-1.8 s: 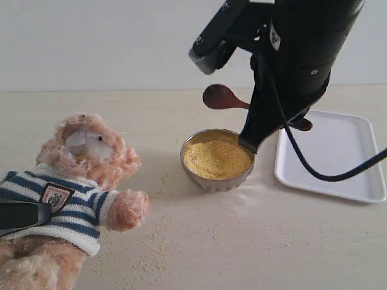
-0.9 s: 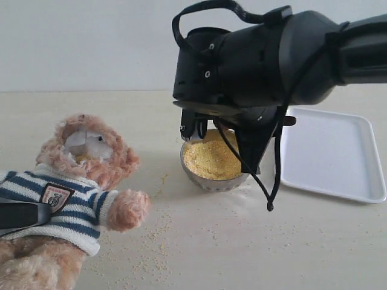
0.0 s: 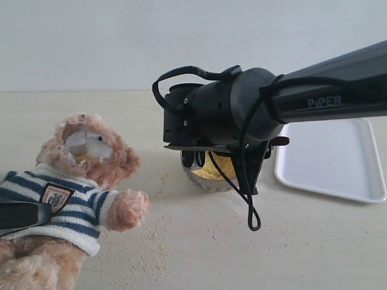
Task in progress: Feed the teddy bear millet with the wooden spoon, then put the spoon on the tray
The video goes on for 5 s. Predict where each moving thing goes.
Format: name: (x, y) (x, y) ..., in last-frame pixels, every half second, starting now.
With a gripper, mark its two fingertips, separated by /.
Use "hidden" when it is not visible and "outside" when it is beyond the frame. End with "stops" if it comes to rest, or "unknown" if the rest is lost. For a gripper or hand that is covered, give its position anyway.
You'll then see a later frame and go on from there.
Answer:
dark wooden spoon: (244, 144) (238, 158) (246, 165) (243, 168) (244, 163) (244, 160) (242, 164) (232, 169) (167, 154) (128, 148) (137, 140)
robot's right gripper: (268, 149)/(268, 139) (258, 169)/(259, 158) (262, 179)/(265, 169) (259, 188)/(263, 177) (257, 175)/(263, 166) (268, 194)/(276, 186) (263, 183)/(272, 178) (252, 197)/(260, 188) (196, 186)/(205, 174) (155, 173)/(163, 160) (166, 156)/(169, 142)

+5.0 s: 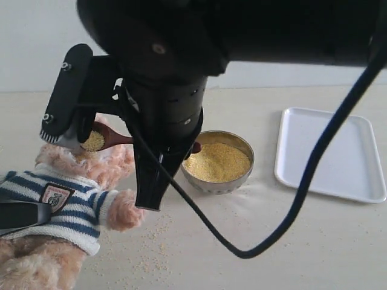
dark wooden spoon: (137, 140) hidden hidden hidden (166, 127) (306, 125) (331, 129) (327, 135) (322, 142) (317, 147) (316, 149)
robot's right gripper: (166, 156)/(169, 142) (156, 156)/(156, 141) (154, 159)/(153, 144) (154, 152)/(153, 137) (193, 142)/(200, 128) (327, 174)/(340, 171) (347, 154)/(359, 154) (326, 145)/(336, 144) (323, 164)/(333, 163) (318, 167)/(328, 166) (313, 156)/(331, 156)

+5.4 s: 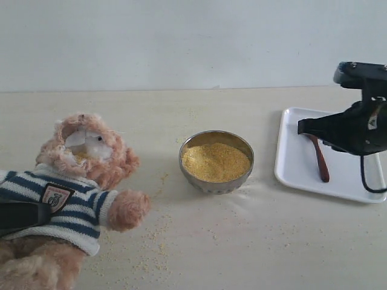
teddy bear in striped sweater: (65, 207) (65, 207) (65, 207) (65, 207) (65, 207) (65, 205) (62, 198) (62, 198) (62, 198) (66, 201) (71, 205)
robot's left gripper: (74, 205)/(80, 200) (74, 205)/(80, 200) (74, 205)/(80, 200) (74, 205)/(80, 200) (74, 205)/(80, 200) (74, 205)/(80, 200) (73, 195)/(79, 190) (63, 185)/(72, 179) (86, 189)/(95, 184) (81, 190)/(101, 178) (69, 168)/(89, 156)
robot's right gripper: (325, 140)/(328, 140) outside outside outside outside stops

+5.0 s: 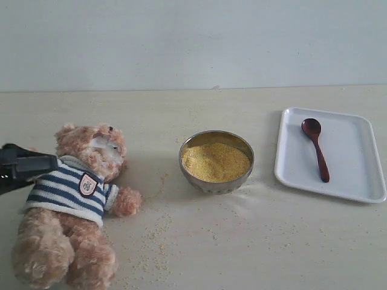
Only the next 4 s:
robot's left gripper: (69, 168)/(89, 156) outside/(11, 96) outside outside outside outside outside stops

